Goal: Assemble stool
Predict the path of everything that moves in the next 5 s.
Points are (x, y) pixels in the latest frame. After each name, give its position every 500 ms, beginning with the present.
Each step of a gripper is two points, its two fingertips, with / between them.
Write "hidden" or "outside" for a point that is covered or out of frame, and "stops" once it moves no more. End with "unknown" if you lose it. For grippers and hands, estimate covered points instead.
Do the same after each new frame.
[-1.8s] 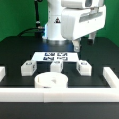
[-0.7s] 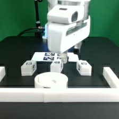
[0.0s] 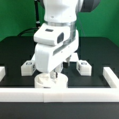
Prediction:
round white stool seat: (51, 83) (51, 83) (51, 83) (51, 83) (54, 83) (73, 83) (93, 83) (95, 83) stops
gripper: (55, 77)/(64, 68) (53, 81)/(63, 72) (52, 83)/(61, 74) (57, 79)/(57, 78) (57, 79)/(57, 78) (79, 78)/(79, 77) (97, 79)/(97, 78) (100, 79)/(101, 79) (96, 79)/(101, 71) (88, 66)/(95, 58) (73, 64)/(82, 58)

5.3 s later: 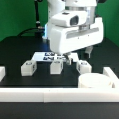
white tagged stool leg: (84, 68) (84, 68) (84, 68) (84, 68) hidden hidden hidden hidden hidden (90, 55) (94, 56)
gripper: (72, 64)/(85, 59) (72, 64)/(92, 63) (73, 63)/(92, 63) (75, 64)/(94, 63) (74, 65)/(92, 64) (76, 71)/(94, 70) (80, 72)/(91, 71) (81, 68)/(91, 67) (81, 57)/(91, 56) (85, 63)/(95, 62) (89, 55)/(101, 54)

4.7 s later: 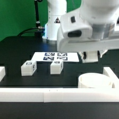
white tagged stool leg: (90, 55) (97, 56) (102, 58) (104, 60) (107, 60) (110, 61) (111, 61) (111, 61) (111, 62) (109, 64) (108, 66)
gripper: (86, 57)/(97, 56) (89, 56)/(101, 55) (96, 51)/(108, 50) (101, 53)/(112, 52) (101, 53)/(112, 52) (108, 54)/(117, 54) (110, 52)/outside (110, 53)/(118, 53) (110, 54)/(118, 54) (105, 55)/(114, 55) (106, 59)/(114, 59)

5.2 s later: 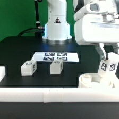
round white stool seat: (96, 83) (96, 83) (96, 83) (96, 83) (96, 83) (96, 83) (96, 83) (96, 83) (96, 83) (95, 83) (93, 82)
gripper: (107, 59)/(115, 59) (105, 59)/(118, 59) (106, 51)/outside (106, 52)/outside (110, 55)/outside (112, 58)/outside (114, 60)/(111, 53) (117, 62)/(101, 55) (113, 65)/(101, 59) (111, 65)/(104, 61) (107, 65)/(105, 60)

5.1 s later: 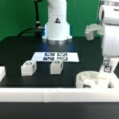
white tagged stool leg: (108, 68) (109, 68) (107, 68) (105, 68) (104, 68) (104, 68) (103, 67) (102, 67) stops
gripper: (106, 64)/(106, 60) (104, 63)/(111, 61) (102, 63)/(113, 62) (102, 62)/(113, 63) (106, 61)/(114, 64) (110, 62)/(110, 65) (113, 62)/(109, 65) (111, 52)/(111, 55) (106, 55)/(117, 55) (104, 55)/outside (102, 58)/outside

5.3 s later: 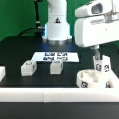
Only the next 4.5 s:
round white stool seat: (93, 80) (93, 80) (93, 80) (93, 80) (93, 80) (93, 79) (91, 78) (92, 77) stops
white tagged stool leg: (102, 67) (102, 67) (102, 67) (102, 67) (103, 67) (105, 67) (104, 67) (106, 68) (107, 68) (107, 68)
gripper: (102, 59)/outside (101, 61)/(116, 56) (98, 63)/(112, 57) (95, 64)/(111, 58) (100, 62)/(108, 59) (101, 60)/(112, 61) (101, 59)/(112, 62) (104, 59)/(109, 63) (108, 59)/(108, 64) (113, 59)/(111, 64)

